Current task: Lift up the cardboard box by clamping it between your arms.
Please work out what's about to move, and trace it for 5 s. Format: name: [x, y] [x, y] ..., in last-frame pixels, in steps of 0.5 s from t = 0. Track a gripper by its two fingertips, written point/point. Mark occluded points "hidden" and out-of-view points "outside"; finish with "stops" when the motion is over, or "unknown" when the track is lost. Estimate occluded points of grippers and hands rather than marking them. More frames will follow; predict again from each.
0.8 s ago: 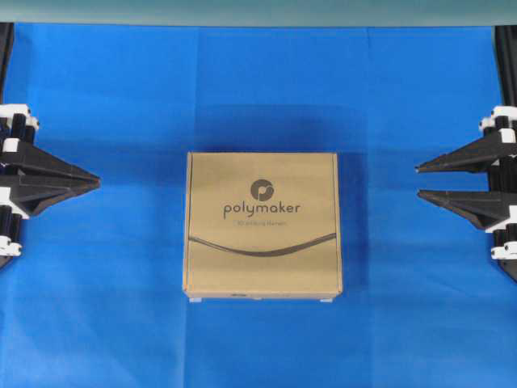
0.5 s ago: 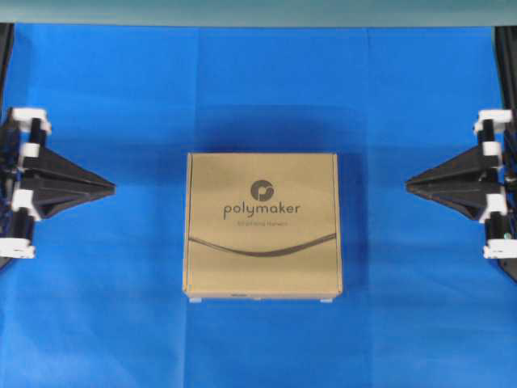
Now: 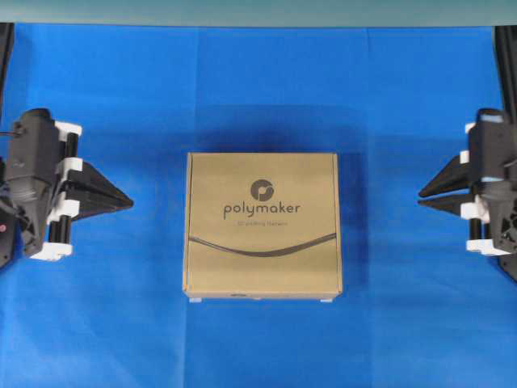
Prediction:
brown Polymaker cardboard box: [263, 225] [263, 225] [263, 225] [263, 225] [262, 225] [262, 223] [264, 208] [272, 174] [277, 153] [276, 154] [269, 181]
left gripper: [132, 201]/[132, 205] [136, 190]/[137, 223] [154, 189]/[156, 231] [176, 193]/[178, 234] [188, 197]/[188, 236] [189, 195]/[188, 234] [182, 175]/[180, 219] [168, 129]/[165, 183] [161, 101]/[157, 160] [163, 102]/[159, 159] [171, 139]/[167, 189]
right gripper: [418, 194]/[418, 201] [416, 192]/[414, 223] [390, 195]/[390, 234] [353, 197]/[355, 236] [335, 197]/[337, 235] [335, 195]/[337, 235] [346, 176]/[349, 219] [375, 131]/[378, 184] [392, 105]/[396, 164] [390, 111]/[392, 168] [369, 140]/[371, 189]

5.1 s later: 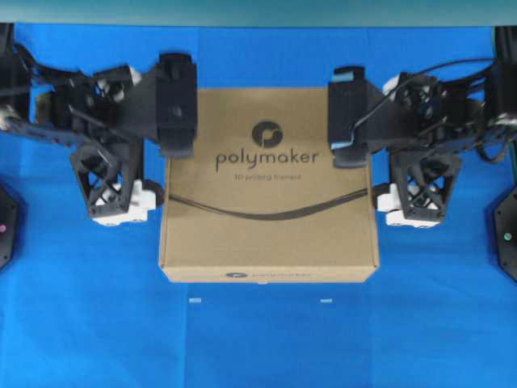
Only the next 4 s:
brown Polymaker cardboard box: [268, 186] [264, 205] [261, 220] [259, 224] [260, 221] [262, 219] stops
left gripper: [172, 146]/[169, 196] [180, 170]/[177, 213] [186, 187]/[184, 226] [188, 193]/[187, 230] [187, 193]/[186, 230] [173, 186]/[173, 226] [159, 180]/[161, 221] [134, 172]/[136, 218] [125, 161]/[127, 210]
right gripper: [365, 145]/[367, 193] [350, 170]/[351, 213] [338, 189]/[339, 228] [332, 195]/[333, 233] [335, 195]/[335, 233] [352, 190]/[351, 229] [369, 184]/[366, 225] [390, 176]/[386, 216] [409, 168]/[405, 209]

